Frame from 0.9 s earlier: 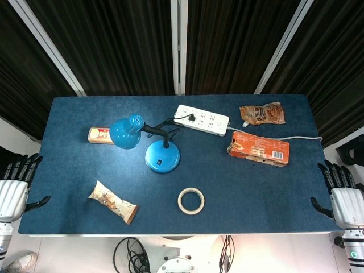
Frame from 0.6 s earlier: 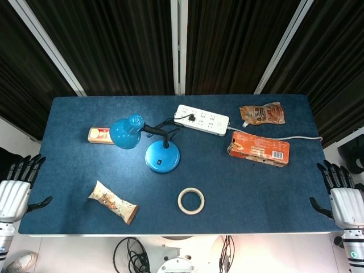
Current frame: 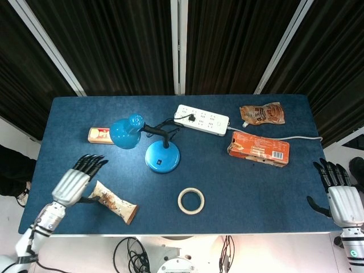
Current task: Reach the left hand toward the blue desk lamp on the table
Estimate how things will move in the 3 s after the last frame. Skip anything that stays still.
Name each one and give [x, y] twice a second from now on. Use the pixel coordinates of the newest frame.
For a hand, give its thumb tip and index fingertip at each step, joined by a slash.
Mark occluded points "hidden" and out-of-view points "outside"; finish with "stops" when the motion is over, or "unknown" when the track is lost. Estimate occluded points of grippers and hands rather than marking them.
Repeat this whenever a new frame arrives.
left robot hand: [100, 197]/[108, 160] [137, 189]/[143, 166] [146, 183]/[152, 160] [150, 181]/[156, 159] [152, 182]/[159, 162] stops
right robot hand: [308, 197]/[314, 162] [318, 198]/[326, 164] [321, 198]/[330, 164] [325, 198]/[335, 163] [328, 198]/[338, 164] stops

